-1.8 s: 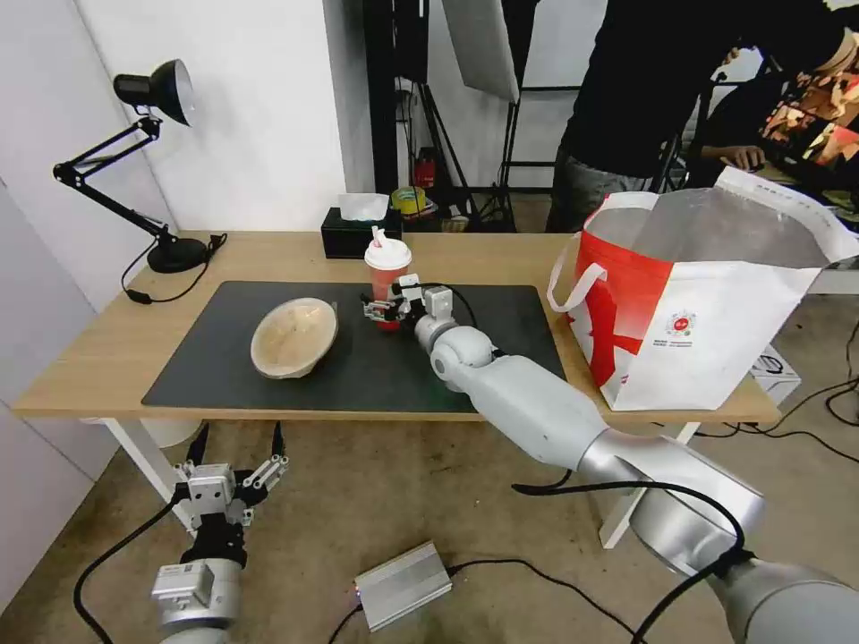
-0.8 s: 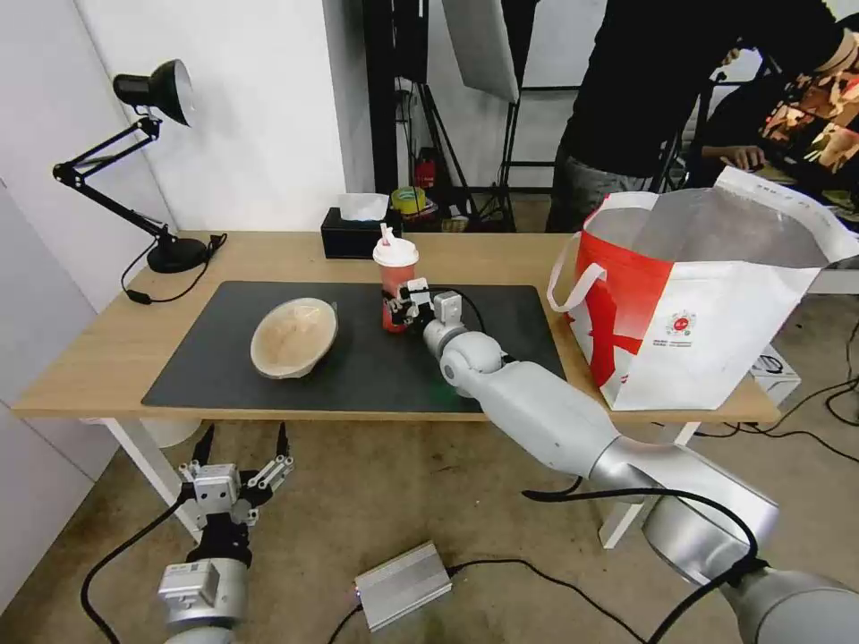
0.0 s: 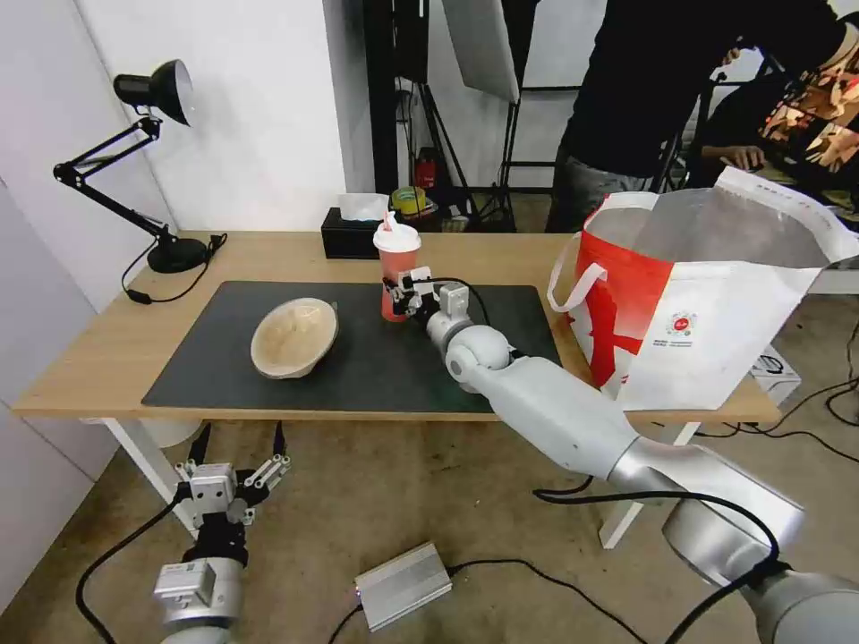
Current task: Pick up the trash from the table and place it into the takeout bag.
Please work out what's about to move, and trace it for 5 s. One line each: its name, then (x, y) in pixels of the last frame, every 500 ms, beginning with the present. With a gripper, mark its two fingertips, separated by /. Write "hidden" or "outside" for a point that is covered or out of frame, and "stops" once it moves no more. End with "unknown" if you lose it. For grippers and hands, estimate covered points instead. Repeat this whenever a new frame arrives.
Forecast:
red cup with white lid and straw: (397, 268) (393, 200) (407, 158) (434, 114) (468, 78) (531, 79) (594, 80) (640, 90) (672, 104) (678, 131) (679, 157)
robot's left gripper: (207, 429)/(281, 425) (206, 426)/(281, 422) (209, 430)/(284, 429) (213, 432)/(288, 434) (216, 431)/(291, 433) (220, 428)/(294, 430) stops
robot's right gripper: (390, 279)/(386, 280) (381, 227)/(377, 229) (392, 180)/(388, 182) (408, 148)/(404, 150) (456, 95)/(451, 98) (522, 88)/(517, 91) (574, 106)/(569, 110) (620, 120)/(615, 124) (654, 129)/(650, 133) (661, 154)/(658, 159) (664, 181)/(661, 185)

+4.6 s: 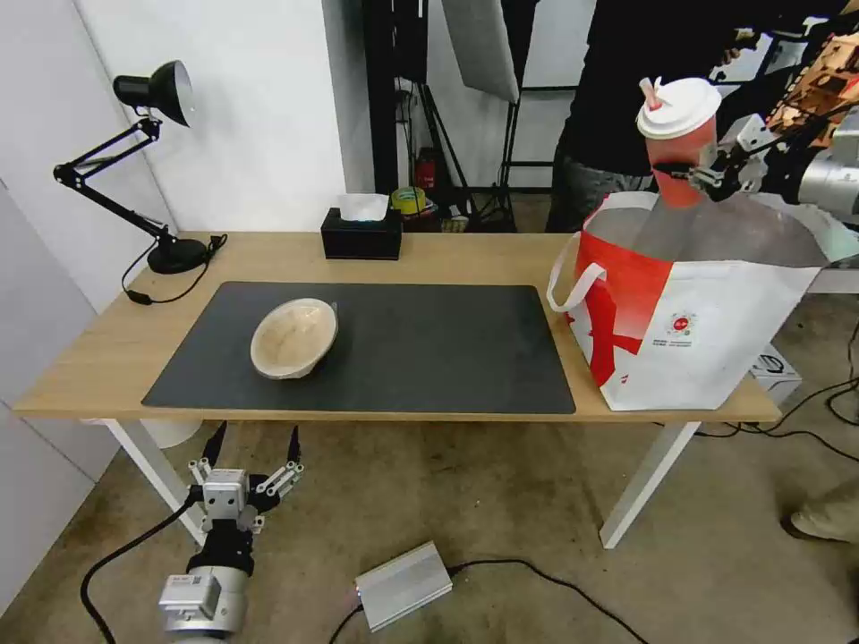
red cup with white lid and straw: (678, 137) (679, 163) (684, 185) (690, 201) hidden hidden hidden hidden hidden hidden hidden
robot's right gripper: (662, 159)/(659, 163) (665, 185)/(662, 189) (669, 203)/(667, 207) (680, 218)/(678, 222) (679, 227)/(677, 231) (686, 215)/(675, 236) (694, 197)/(675, 235) (702, 184)/(682, 222) (666, 123)/(637, 158) (644, 108)/(601, 136) (651, 146)/(600, 165)

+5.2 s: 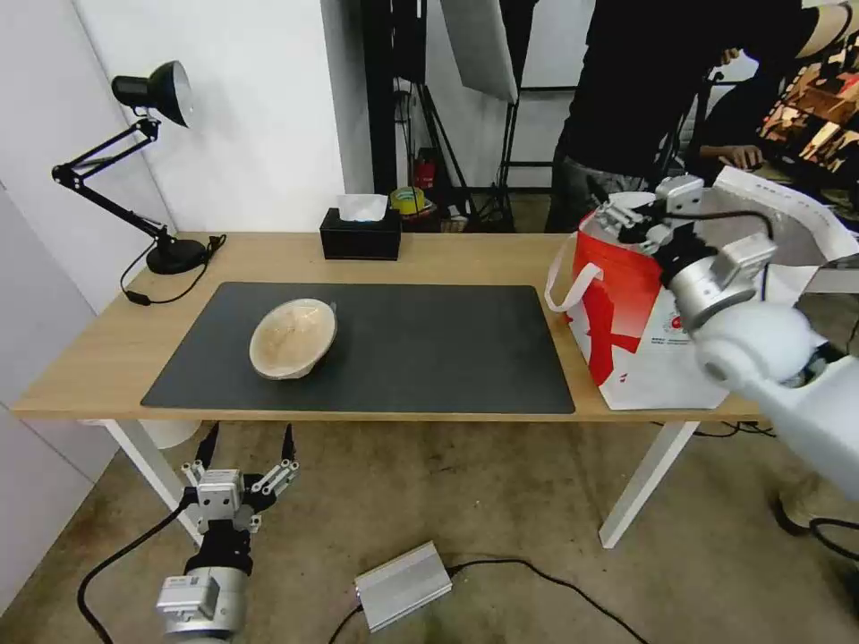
robot's right gripper: (639, 162)/(589, 180) (576, 238)/(533, 253) (554, 292)/(507, 306) (603, 306)/(538, 319) (672, 333)/(592, 341) (654, 387)/(584, 396) (614, 421)/(545, 430) (618, 428)/(546, 436) (629, 429)/(556, 434) (645, 428)/(571, 430) (648, 427)/(574, 428)

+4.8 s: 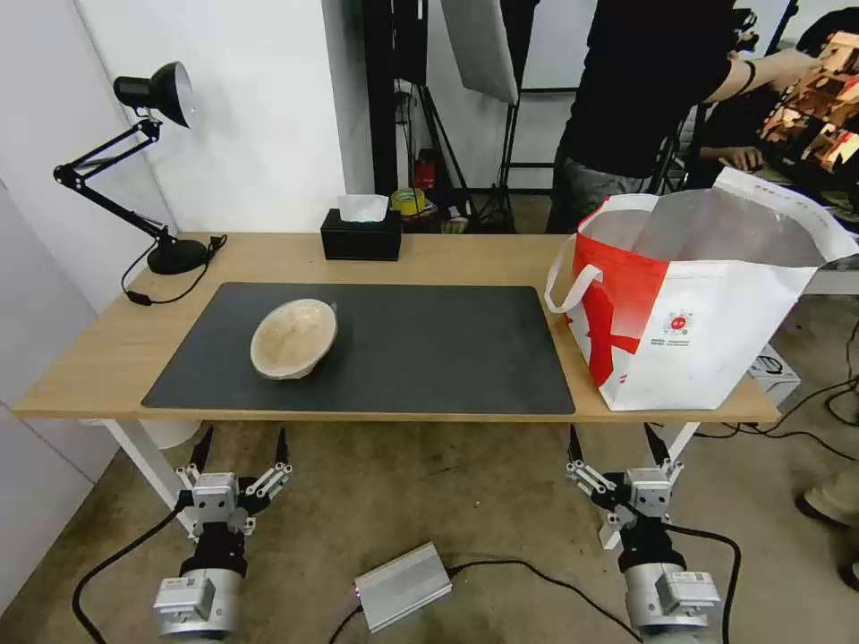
robot's left gripper: (210, 433)/(285, 432) (202, 424)/(279, 424) (187, 394)/(273, 398) (202, 366)/(286, 389) (256, 371)/(321, 414) (244, 372)/(301, 414) (234, 369)/(288, 409) (225, 365)/(276, 404) (220, 353)/(270, 393) (221, 346)/(270, 386) (229, 345)/(277, 385)
robot's right gripper: (647, 427)/(574, 428) (646, 428)/(573, 429) (642, 428)/(569, 429) (614, 418)/(543, 424) (611, 415)/(540, 422) (611, 416)/(540, 422) (611, 415)/(541, 421) (607, 416)/(538, 421) stops

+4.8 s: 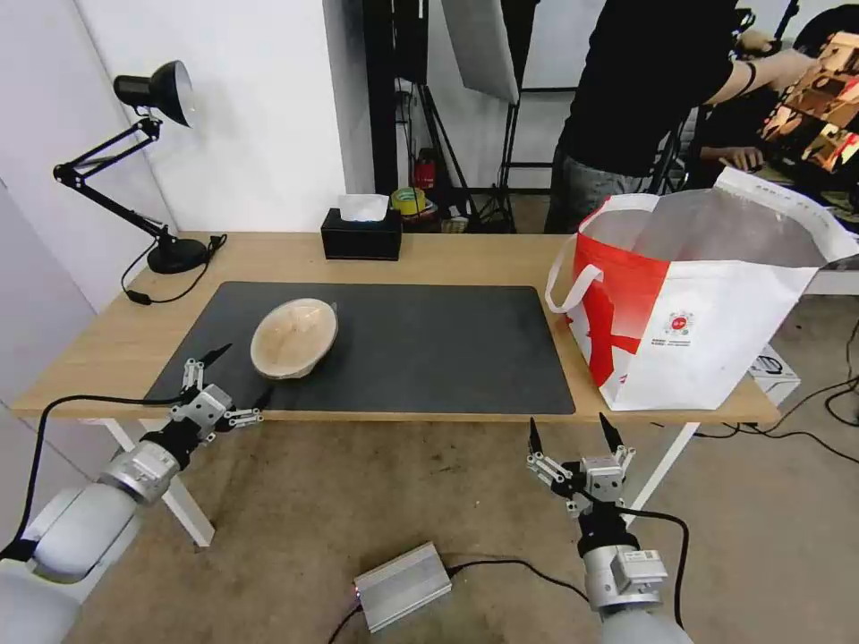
robot's left gripper: (226, 346)/(275, 387) (229, 340)/(276, 381) (237, 337)/(282, 377) (239, 328)/(285, 369) (244, 328)/(290, 369) (256, 327)/(300, 368) (264, 333)/(307, 373) (260, 333)/(302, 372) (259, 334)/(297, 369) (272, 334)/(298, 359) (281, 340)/(299, 356)

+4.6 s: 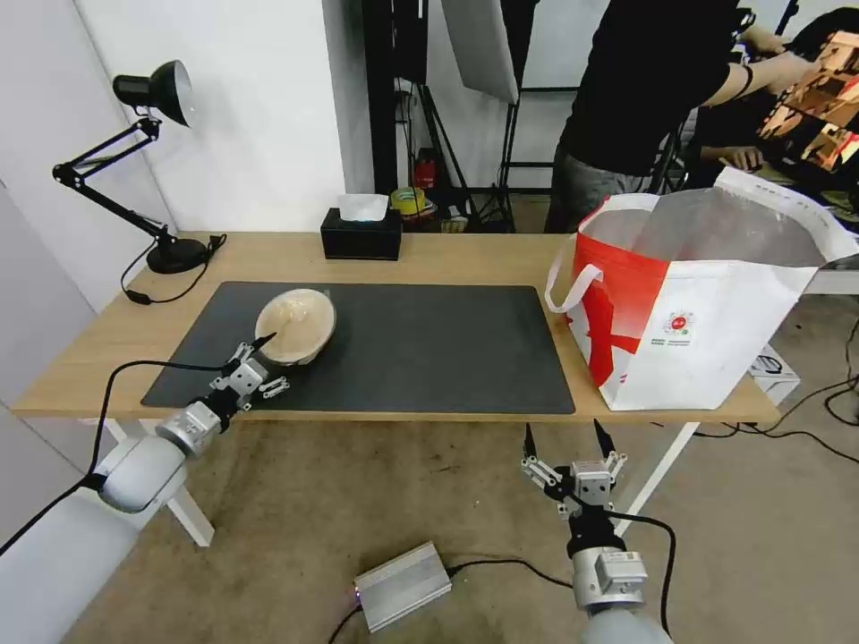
beige disposable bowl: (295, 327) (291, 325) (286, 322) (282, 319) (298, 298) (325, 265) (377, 229) (408, 198) (407, 195) (424, 192) (476, 179)
robot's left gripper: (273, 334)/(299, 359) (284, 341)/(299, 355) (291, 345)/(297, 351) (294, 346)/(294, 346) (300, 328)/(300, 328) (326, 298)/(327, 298) (378, 267)/(378, 267) (402, 237)/(402, 238) (403, 238)/(403, 239) (412, 234)/(412, 234) (466, 224)/(466, 224)
robot's right gripper: (597, 423)/(529, 427) (596, 424)/(529, 427) (596, 424)/(528, 428) (597, 424)/(529, 427) (598, 419)/(529, 422) (596, 417)/(527, 421) (582, 415)/(514, 422) (574, 417)/(507, 425) (582, 421)/(514, 428) (601, 429)/(532, 434) (605, 430)/(536, 434)

